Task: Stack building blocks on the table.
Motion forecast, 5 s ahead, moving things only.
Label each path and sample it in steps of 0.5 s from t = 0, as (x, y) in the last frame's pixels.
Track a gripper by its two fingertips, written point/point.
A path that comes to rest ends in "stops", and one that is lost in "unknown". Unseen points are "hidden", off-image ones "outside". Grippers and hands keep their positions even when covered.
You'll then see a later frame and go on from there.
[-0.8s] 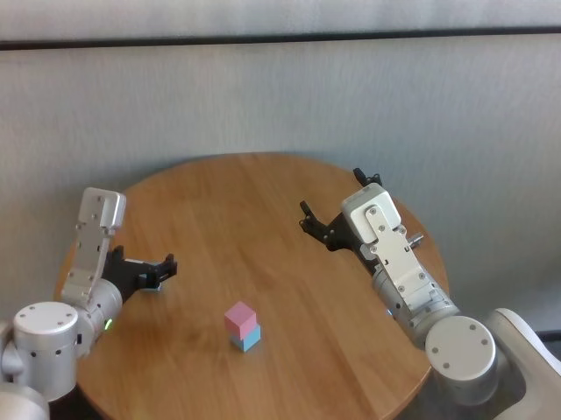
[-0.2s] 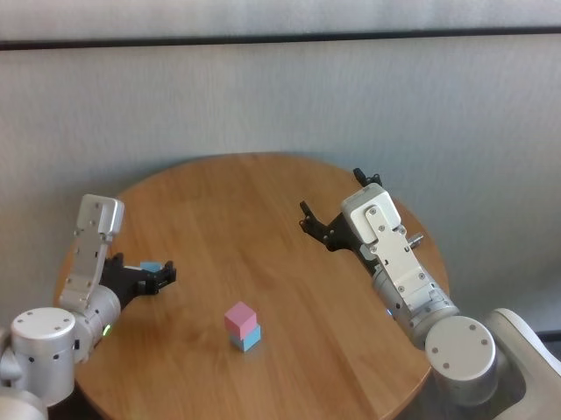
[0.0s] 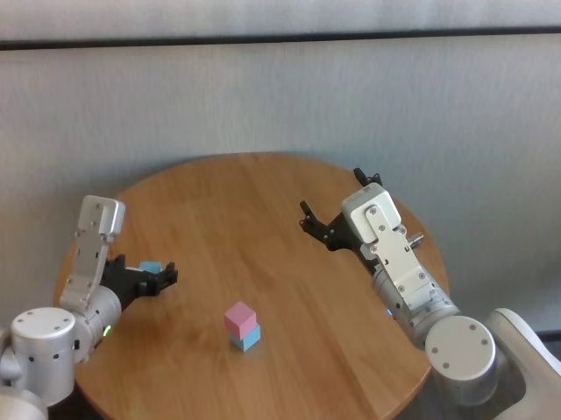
light blue cube: (152, 276) (152, 276) (152, 276) (152, 276) (151, 276) (150, 276) (154, 268) (163, 262) (184, 270) (213, 279) (231, 294)
robot's left gripper: (121, 256)/(168, 264) (123, 258)/(169, 265) (124, 259)/(170, 267) (124, 261)/(170, 268) (126, 260)/(169, 267) (132, 261)/(164, 266) (142, 258)/(161, 262) (158, 248)/(175, 255) (181, 248)/(197, 259) (211, 256)/(227, 269) (237, 277)/(252, 291)

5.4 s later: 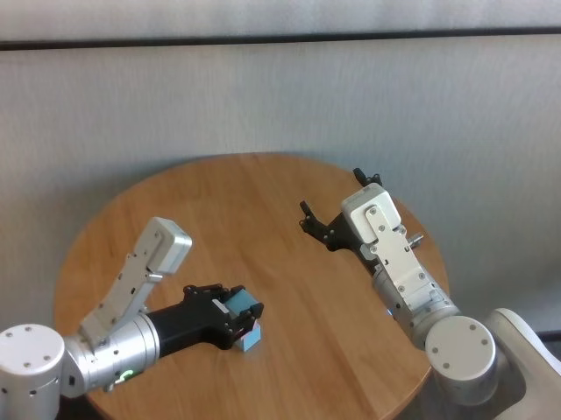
robot's left gripper: (244, 287)/(259, 300) (244, 290)/(258, 304) (244, 289)/(258, 303) (244, 289)/(258, 303) (243, 290)/(256, 304) (242, 290)/(258, 306) (237, 281)/(263, 308) (218, 250)/(255, 280) (155, 212)/(203, 232) (109, 211)/(162, 226) (105, 214)/(159, 229)

